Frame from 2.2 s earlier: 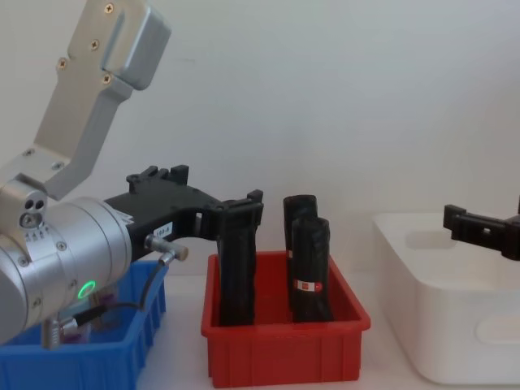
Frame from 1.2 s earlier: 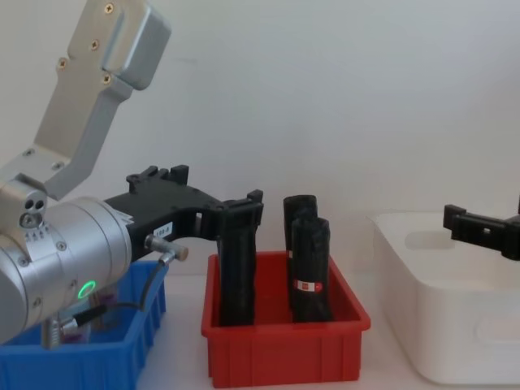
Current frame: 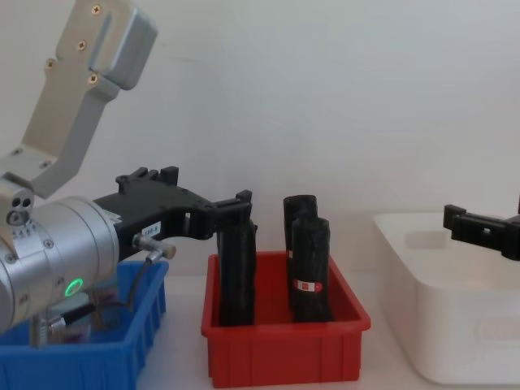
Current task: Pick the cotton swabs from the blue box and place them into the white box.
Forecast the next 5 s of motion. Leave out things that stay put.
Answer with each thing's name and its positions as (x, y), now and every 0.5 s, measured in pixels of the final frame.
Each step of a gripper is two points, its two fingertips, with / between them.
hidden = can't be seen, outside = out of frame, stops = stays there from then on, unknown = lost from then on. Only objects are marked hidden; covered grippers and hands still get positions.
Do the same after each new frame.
clear swab jar with teal lid: (67, 329) (67, 329) (67, 329) (67, 329) (67, 329) (68, 329) (70, 327) (77, 300) (98, 254) (143, 211) (184, 188)
left gripper: (171, 175)/(245, 200) (124, 195)/(196, 215) (76, 220)/(144, 234) (43, 247)/(107, 256) (35, 273)/(98, 281) (38, 289)/(96, 297) (47, 299)/(93, 305) (55, 269)/(99, 275) (78, 220)/(121, 225) (125, 174)/(165, 179) (170, 146)/(206, 149)

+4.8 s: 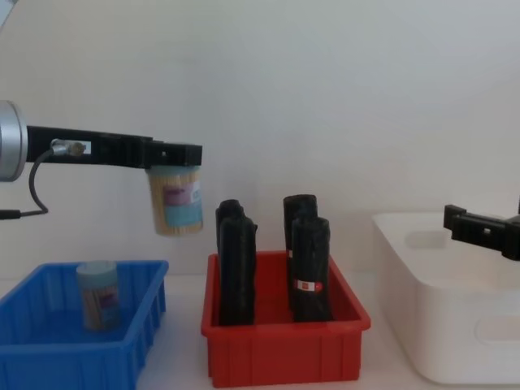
clear swab jar with teal lid: (175, 193) (199, 181) (223, 169) (235, 163) (236, 163) (235, 162) (232, 162) (229, 161) (233, 161) (252, 159) (324, 151)
left gripper: (159, 152)/(196, 155) (187, 137)/(221, 140) (214, 121)/(247, 124) (227, 114)/(259, 116) (228, 113)/(260, 115) (228, 113)/(260, 115) (227, 113)/(261, 115) (226, 113)/(261, 115) (220, 113)/(264, 115) (214, 112)/(266, 115) (214, 112)/(266, 115)
right gripper: (450, 216)/(518, 204) (432, 212)/(502, 198) (413, 209)/(484, 192) (355, 196)/(424, 175) (275, 183)/(343, 160) (232, 183)/(296, 161) (213, 185)/(269, 164) (195, 187)/(243, 168) (197, 186)/(243, 168) (217, 185)/(263, 167) (290, 179)/(337, 164)

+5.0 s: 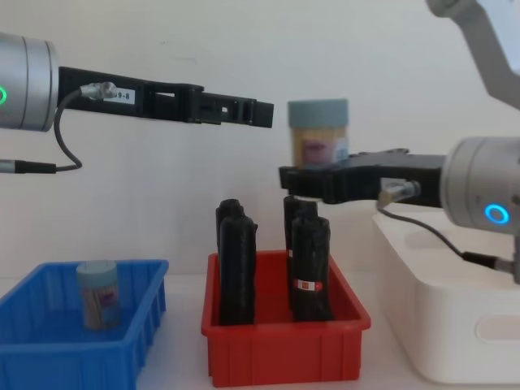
clear swab jar with teal lid: (319, 149) (383, 173) (446, 196) (491, 248) (498, 326) (500, 338) stops
right gripper: (286, 178)/(332, 163) (351, 198)/(397, 186) (415, 219)/(462, 209) (451, 239)/(501, 230) (436, 246)/(493, 236) (434, 226)/(495, 214) (440, 198)/(503, 185) (443, 184)/(508, 172) stops

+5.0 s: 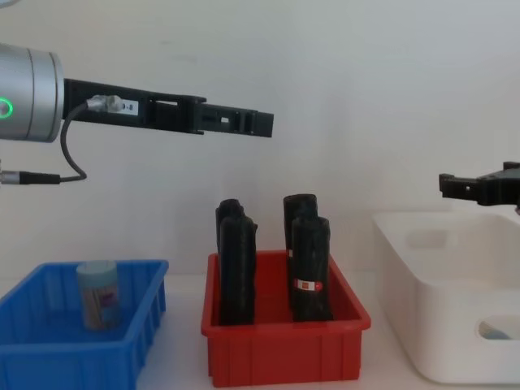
left gripper: (211, 119)/(266, 125) (205, 148)/(265, 163) (195, 162)/(261, 183) (189, 169)/(259, 194) (184, 172)/(258, 198) stops
right gripper: (445, 184)/(509, 171) (448, 197)/(515, 184) (449, 208)/(518, 195) (449, 214)/(518, 201) (449, 215)/(518, 202) (435, 220)/(504, 207) (399, 232)/(464, 217) (364, 245)/(423, 226) (320, 254)/(374, 234) (291, 262)/(340, 242) (280, 264)/(316, 249)

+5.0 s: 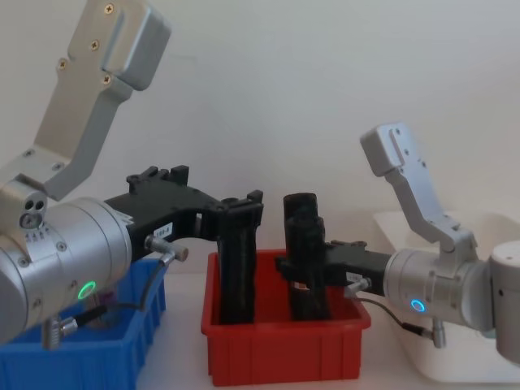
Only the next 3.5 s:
black bag roll with red label: (307, 271) (308, 260) (337, 209) (398, 171) (448, 185) (430, 259) (442, 285) (451, 305)
right gripper: (280, 264)/(316, 249) (285, 241)/(320, 229) (318, 181)/(353, 170) (377, 142)/(415, 135) (432, 145)/(474, 139) (436, 169)/(488, 158) (435, 176)/(493, 163) (435, 180)/(497, 167)

